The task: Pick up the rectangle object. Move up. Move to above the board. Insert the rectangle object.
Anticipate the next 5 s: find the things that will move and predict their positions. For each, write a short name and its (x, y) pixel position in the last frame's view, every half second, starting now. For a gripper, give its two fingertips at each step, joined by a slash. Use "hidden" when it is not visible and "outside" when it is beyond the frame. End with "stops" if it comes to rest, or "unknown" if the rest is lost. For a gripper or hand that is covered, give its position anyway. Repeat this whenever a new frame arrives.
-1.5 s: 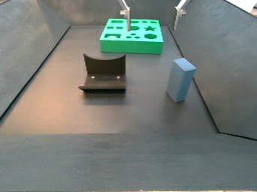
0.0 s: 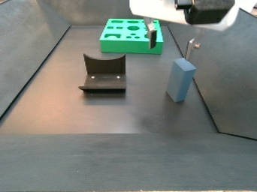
blue rectangular block: (181, 80) (181, 80) (181, 80) (181, 80) (181, 80) (181, 80) (180, 78) (180, 74) (185, 62) (194, 42) (204, 24)
gripper: (153, 47)/(185, 57) (163, 57)/(192, 70) (167, 58)/(192, 73) (169, 62)/(190, 78) (170, 68)/(189, 85) (175, 73)/(183, 80) (174, 71)/(183, 78) (173, 70)/(181, 78) (178, 54)/(187, 62) (187, 38)/(198, 44) (199, 11)/(212, 16)

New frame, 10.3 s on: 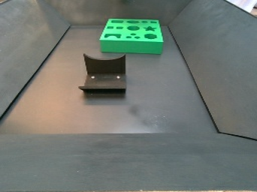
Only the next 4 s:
blue rectangular block: hidden hidden (118, 2) (118, 4) (118, 6) (117, 8) (118, 10) (117, 14) (116, 18)
gripper: outside outside outside outside (114, 3)/(122, 4) (113, 3)/(122, 4) (113, 6)/(122, 7) (113, 6)/(122, 7) (112, 15)/(120, 16)

